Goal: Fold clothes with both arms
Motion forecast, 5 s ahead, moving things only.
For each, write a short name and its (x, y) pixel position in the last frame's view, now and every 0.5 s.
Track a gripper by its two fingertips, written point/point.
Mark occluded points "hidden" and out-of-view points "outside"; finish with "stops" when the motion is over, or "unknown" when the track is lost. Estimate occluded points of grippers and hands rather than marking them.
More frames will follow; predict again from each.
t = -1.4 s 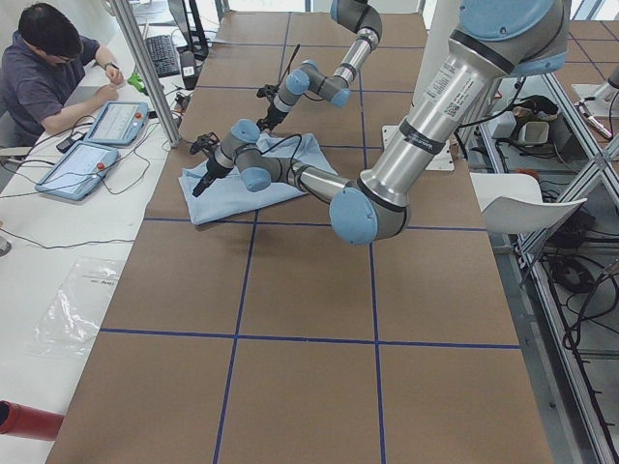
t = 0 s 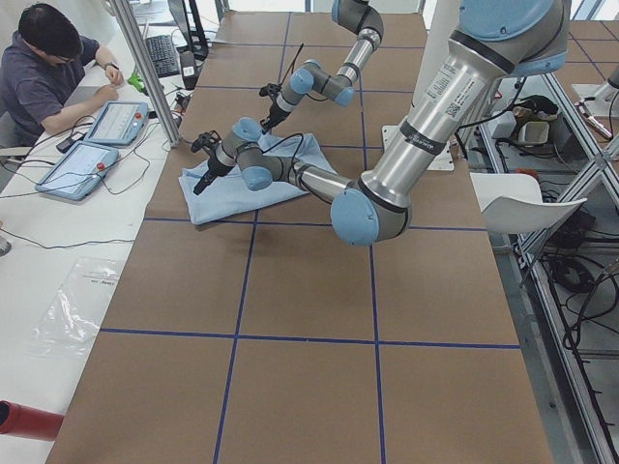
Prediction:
light blue shirt: (253, 178) (263, 168) (272, 158) (279, 151) stops
robot's left gripper: (197, 193)/(210, 179) (197, 192)/(210, 178) (201, 191)/(215, 177) (208, 189)/(222, 174) stops
robot's right gripper: (264, 132)/(265, 131) (286, 121)/(286, 121) (295, 112)/(295, 112) (286, 101)/(291, 95) (280, 106)/(287, 93) (270, 133)/(276, 117) (279, 148)/(283, 131) stops

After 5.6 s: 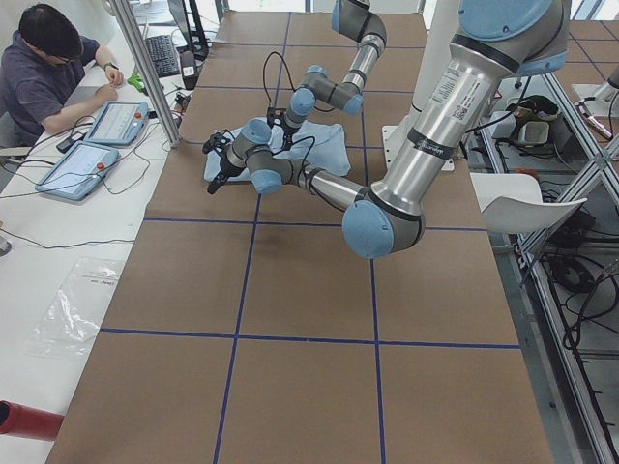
robot's right gripper: (284, 147)/(284, 128) (284, 149)/(284, 130) (284, 148)/(284, 129) (287, 141)/(286, 121) (285, 134)/(285, 115) (297, 130)/(295, 112) (316, 137)/(313, 125) (325, 137)/(321, 130) (329, 138)/(326, 132) (332, 138)/(329, 134) (327, 133)/(327, 133)

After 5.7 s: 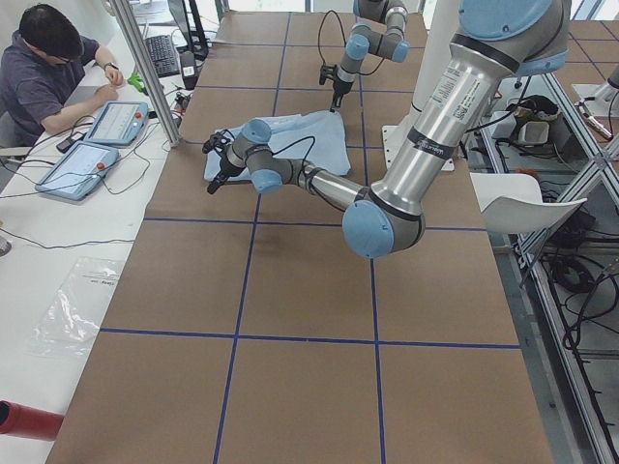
robot's left gripper: (210, 192)/(224, 177) (210, 192)/(224, 177) (227, 182)/(240, 165) (280, 172)/(288, 152) (321, 177)/(323, 158) (340, 179)/(342, 165) (343, 177)/(344, 165) (343, 172)/(344, 166) (342, 170)/(343, 168) (342, 165)/(342, 165) (342, 165)/(342, 165)
robot's right gripper: (331, 112)/(331, 112) (334, 116)/(334, 113) (314, 106)/(318, 96) (308, 95)/(311, 88) (307, 93)/(311, 87) (307, 93)/(311, 87) (307, 94)/(310, 87) (307, 94)/(310, 87) (307, 95)/(311, 88) (315, 104)/(323, 99) (330, 122)/(339, 119)

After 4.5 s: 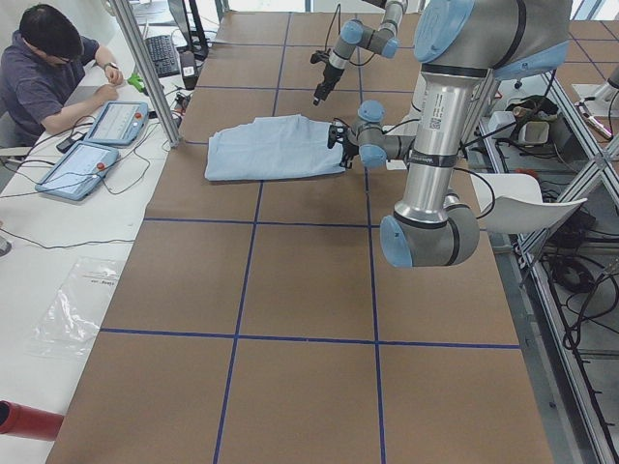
light blue shirt: (278, 149) (278, 149) (278, 149) (278, 149) (277, 148) (278, 148) (287, 146) (297, 144) (294, 145) (286, 148) (279, 148)
robot's left gripper: (342, 165)/(342, 165) (342, 165)/(342, 165) (342, 164)/(342, 164) (342, 164)/(342, 164) (342, 164)/(342, 164) (342, 157)/(342, 157) (355, 132)/(355, 132) (351, 116)/(351, 116) (307, 127)/(307, 127) (274, 142)/(274, 142) (252, 158)/(252, 158)
robot's right gripper: (314, 104)/(322, 99) (330, 122)/(339, 118) (331, 131)/(340, 127) (329, 137)/(339, 133) (331, 135)/(332, 134) (328, 127)/(329, 127) (340, 106)/(341, 106) (343, 96)/(343, 96) (313, 99)/(313, 99) (270, 122)/(270, 122) (253, 127)/(254, 127)

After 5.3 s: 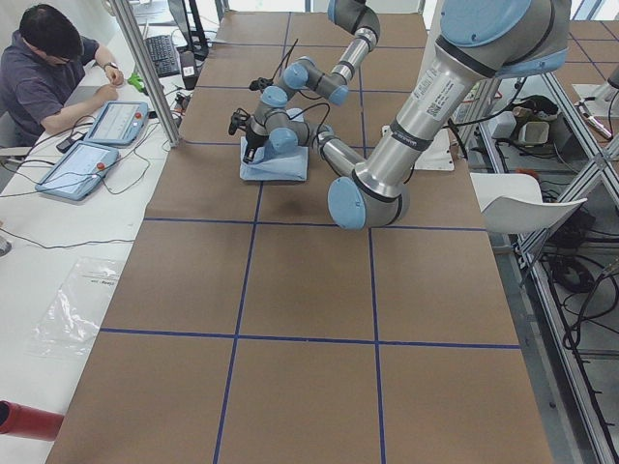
robot's left gripper: (245, 162)/(245, 162) (242, 163)/(242, 163) (239, 165)/(244, 154) (254, 172)/(261, 156) (244, 177)/(250, 162) (213, 181)/(218, 166) (210, 175)/(217, 160) (217, 175)/(227, 159) (221, 170)/(232, 153) (225, 164)/(236, 147) (229, 163)/(240, 147)
robot's right gripper: (251, 129)/(251, 129) (250, 132)/(251, 131) (241, 124)/(250, 117) (249, 111)/(257, 102) (252, 111)/(259, 102) (254, 114)/(261, 104) (257, 119)/(263, 109) (260, 120)/(266, 109) (285, 115)/(291, 105) (301, 123)/(305, 114) (296, 120)/(299, 111)

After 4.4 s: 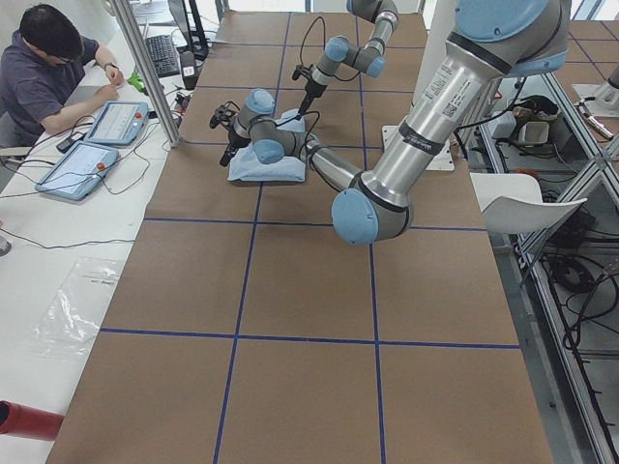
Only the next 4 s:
robot's left gripper: (223, 164)/(235, 148) (228, 163)/(239, 146) (231, 164)/(242, 148) (232, 165)/(243, 148) (232, 166)/(244, 150) (243, 175)/(255, 158) (245, 196)/(262, 180) (231, 254)/(254, 234) (239, 325)/(258, 297)
robot's right gripper: (298, 121)/(303, 112) (297, 120)/(301, 111) (295, 123)/(299, 113) (298, 128)/(301, 117) (296, 128)/(300, 117) (285, 99)/(289, 88) (277, 49)/(276, 37) (290, 18)/(287, 9) (320, 6)/outside

